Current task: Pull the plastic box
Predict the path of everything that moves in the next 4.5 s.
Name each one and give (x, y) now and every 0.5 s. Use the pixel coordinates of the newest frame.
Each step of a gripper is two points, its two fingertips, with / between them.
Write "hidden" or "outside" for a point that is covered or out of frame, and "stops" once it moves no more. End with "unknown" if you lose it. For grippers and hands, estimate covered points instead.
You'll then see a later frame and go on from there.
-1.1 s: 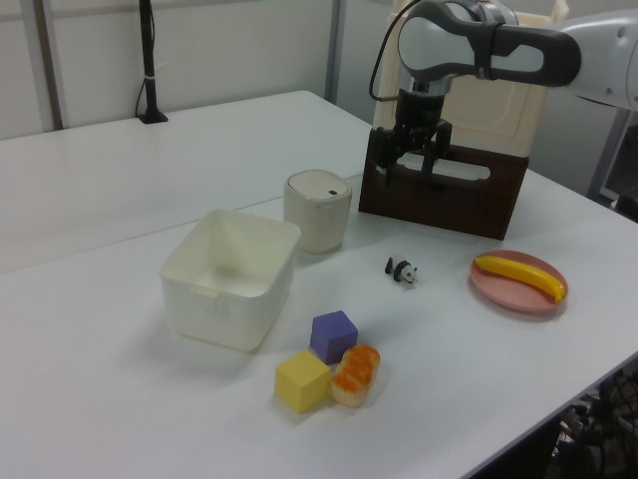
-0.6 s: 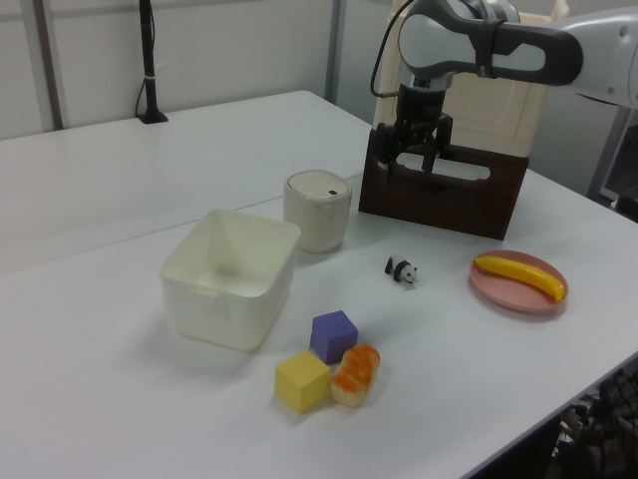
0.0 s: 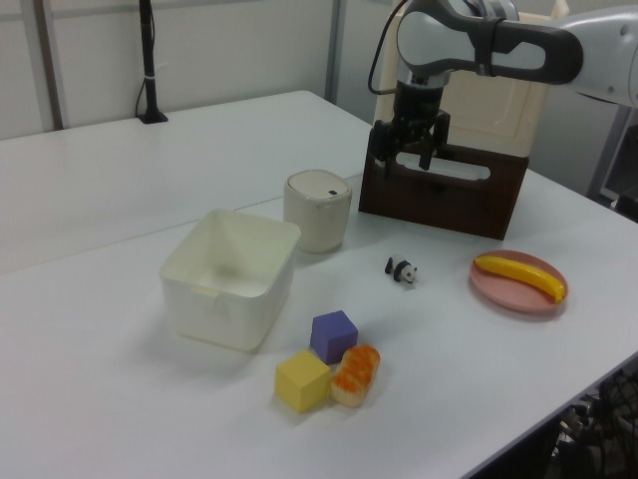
white plastic box: (230, 278) (230, 278) (230, 278) (224, 279) (213, 279) (211, 279) (212, 280) (224, 281) (256, 283) (256, 283)
gripper: (423, 169)/(385, 178) (416, 171)/(377, 180) (394, 191)/(355, 202) (336, 214)/(300, 228) (284, 239)/(255, 259) (285, 214)/(264, 239) (251, 254)/(236, 283) (276, 263)/(271, 293) (304, 243)/(297, 271) (338, 181)/(306, 196)

